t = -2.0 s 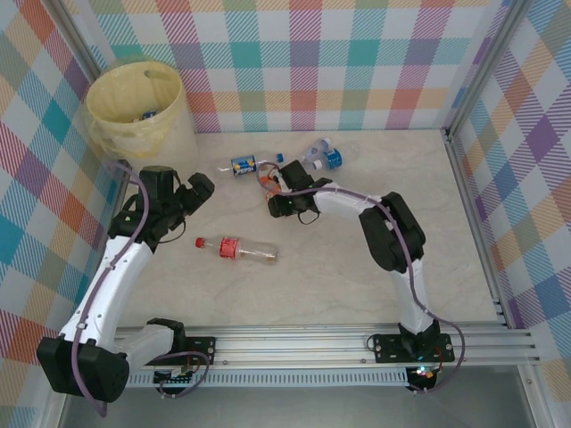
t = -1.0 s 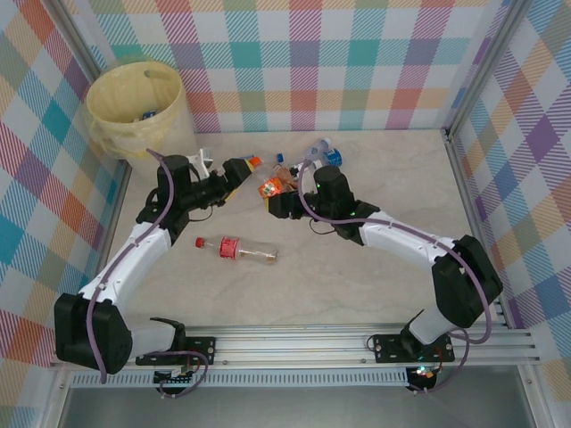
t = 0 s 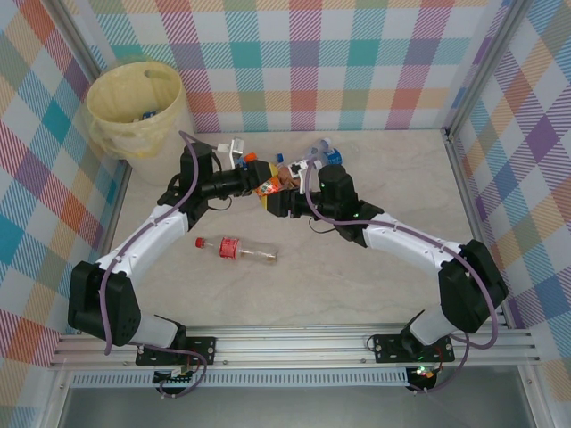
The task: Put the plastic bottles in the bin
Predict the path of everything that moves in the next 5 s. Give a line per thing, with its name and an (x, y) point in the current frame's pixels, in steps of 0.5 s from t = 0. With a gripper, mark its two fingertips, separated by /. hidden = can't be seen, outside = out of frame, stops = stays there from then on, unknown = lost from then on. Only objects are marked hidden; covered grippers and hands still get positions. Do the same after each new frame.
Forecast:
orange-capped bottle: (267, 183) (257, 172) (231, 146) (197, 109) hidden hidden hidden hidden hidden hidden hidden
robot's left gripper: (270, 169)/(277, 163) (270, 166)/(277, 159) (237, 140)/(245, 130) (174, 95)/(186, 83) (133, 67)/(147, 54) (110, 57)/(125, 46) (86, 88)/(107, 72) (88, 96)/(114, 71) (150, 129)/(173, 101) (198, 181)/(218, 152) (205, 243)/(219, 213)
robot's right gripper: (263, 195)/(272, 193) (262, 197)/(277, 192) (288, 186)/(315, 177) (317, 188)/(350, 187) (321, 189)/(354, 189) (319, 193)/(352, 193) (315, 194)/(347, 194) (313, 193)/(346, 193) (323, 198)/(356, 199) (324, 207)/(355, 206) (319, 208)/(350, 206)

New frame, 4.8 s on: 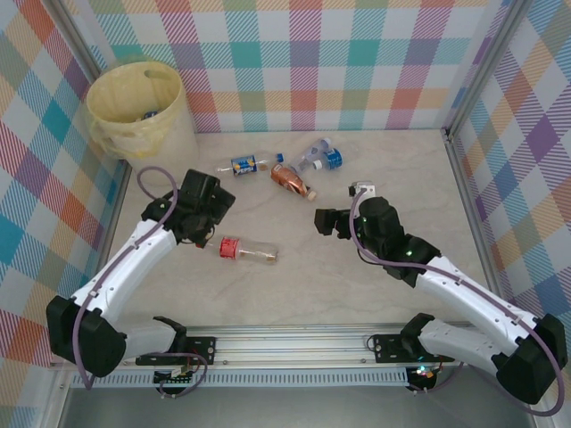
red-label cola bottle: (239, 250) (239, 250) (239, 250) (239, 250) (232, 234) (207, 199) (157, 134) (107, 70) (113, 82) (118, 93) (125, 107)
robot's left gripper: (205, 223)/(222, 194) (214, 251)/(225, 221) (224, 255)/(230, 227) (228, 249)/(232, 229) (225, 241)/(230, 225) (196, 184)/(207, 169) (133, 101)/(147, 85) (90, 66)/(103, 49) (90, 83)/(102, 69) (101, 98)/(113, 85) (95, 100)/(116, 74)
robot's right gripper: (321, 206)/(353, 204) (313, 211)/(343, 207) (308, 212)/(337, 206) (307, 212)/(336, 206) (306, 212)/(335, 206) (306, 209)/(335, 203) (303, 204)/(333, 197) stops

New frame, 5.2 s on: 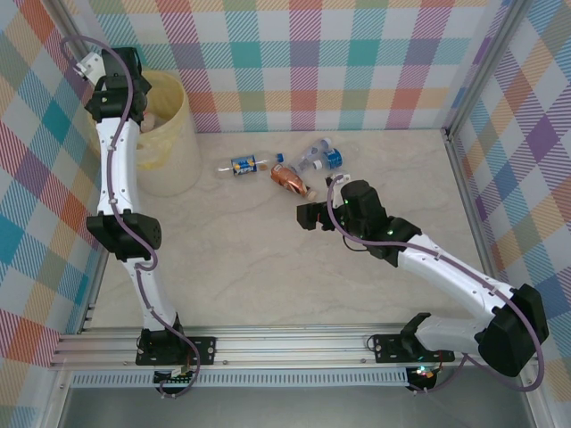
brown coffee bottle: (292, 181) (292, 181) (292, 181) (292, 181) (292, 181) (292, 181) (292, 182) (293, 188) (285, 181) (273, 199) (271, 203)
robot's left gripper: (94, 103)/(118, 75) (145, 100)/(173, 74) (210, 142)/(237, 123) (226, 142)/(257, 137) (239, 145)/(269, 146) (239, 153)/(269, 150) (240, 167)/(268, 158) (246, 183)/(270, 167) (259, 193)/(275, 173) (257, 187)/(274, 169) (266, 186)/(277, 176)
robot's right gripper: (301, 204)/(332, 199) (310, 203)/(342, 202) (312, 207)/(343, 206) (314, 208)/(345, 207) (308, 211)/(336, 204) (304, 200)/(323, 186) (301, 199)/(313, 188) (307, 203)/(313, 197) (292, 205)/(299, 201) (279, 220)/(286, 217) (275, 225)/(284, 220)

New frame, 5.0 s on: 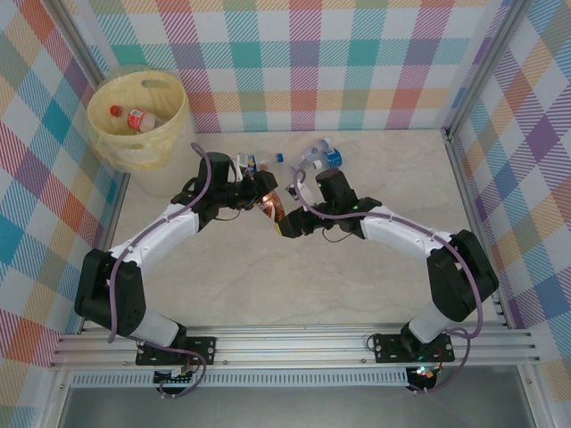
brown coffee bottle: (271, 203) (229, 169) (187, 134) (145, 100) (147, 94) (154, 98) (154, 105) (152, 106) hidden (153, 107) (153, 107)
robot's left gripper: (266, 186)/(277, 176) (258, 179)/(269, 168) (185, 121)/(199, 107) (113, 86)/(127, 68) (105, 61)/(118, 44) (127, 81)/(140, 67) (123, 98)/(139, 69) (127, 93)/(145, 64) (174, 114)/(197, 90) (209, 163)/(232, 142) (197, 190)/(220, 168)
robot's right gripper: (276, 225)/(284, 220) (277, 228)/(294, 209) (277, 199)/(294, 172) (275, 217)/(291, 196) (271, 219)/(287, 199) (272, 217)/(288, 198) (274, 210)/(293, 192) (306, 175)/(333, 174) (332, 164)/(357, 177) (346, 150)/(366, 170) (343, 136)/(358, 159)

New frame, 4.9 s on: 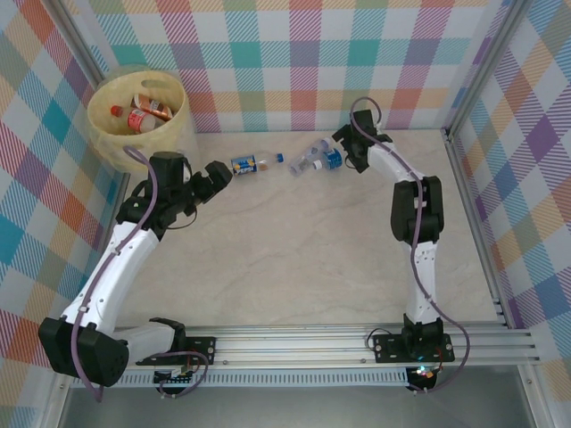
blue-label bottle with white cap: (336, 158) (338, 159) (344, 168) (346, 178) (330, 186) (312, 186) (305, 184) (281, 173) (222, 129) (168, 92) (128, 83)
robot's left gripper: (199, 187)/(221, 165) (193, 192)/(217, 171) (206, 190)/(231, 172) (248, 193)/(274, 185) (291, 196)/(314, 201) (301, 184)/(323, 191) (308, 183)/(320, 186) (278, 178)/(294, 178) (198, 121)/(221, 114) (147, 93)/(168, 82) (121, 88)/(140, 75)
robot's right gripper: (343, 136)/(360, 158) (343, 140)/(356, 160) (348, 155)/(358, 167) (352, 157)/(363, 169) (323, 164)/(333, 173) (300, 163)/(307, 170) (295, 164)/(304, 173) (330, 144)/(347, 161) (349, 185)/(368, 206) (350, 178)/(372, 196) (353, 179)/(376, 195)

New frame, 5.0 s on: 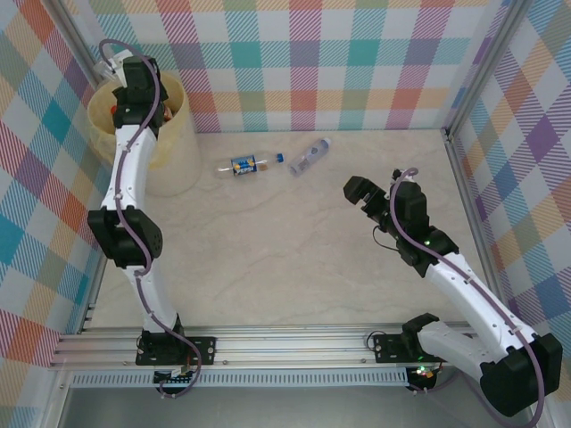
blue-label bottle with white cap: (128, 83) (161, 104) stops
Pepsi bottle with blue cap: (249, 164) (249, 164) (249, 164) (249, 164) (249, 164) (249, 164) (249, 164) (252, 169) (253, 169) (233, 136) (212, 103)
robot's left gripper: (121, 88)/(140, 75) (130, 100)/(158, 80) (140, 92)/(169, 72) (205, 88)/(238, 77) (249, 121)/(278, 128) (250, 132)/(272, 151) (234, 140)/(252, 162) (242, 159)/(253, 172) (247, 165)/(256, 171) (241, 148)/(252, 150) (200, 105)/(214, 103)
robot's right gripper: (353, 179)/(376, 195) (352, 183)/(376, 198) (352, 183)/(376, 198) (353, 186)/(377, 202) (357, 187)/(382, 203) (357, 190)/(383, 204) (355, 192)/(381, 207) (352, 189)/(379, 203) (339, 179)/(367, 189) (325, 180)/(349, 185) (326, 182)/(349, 187)

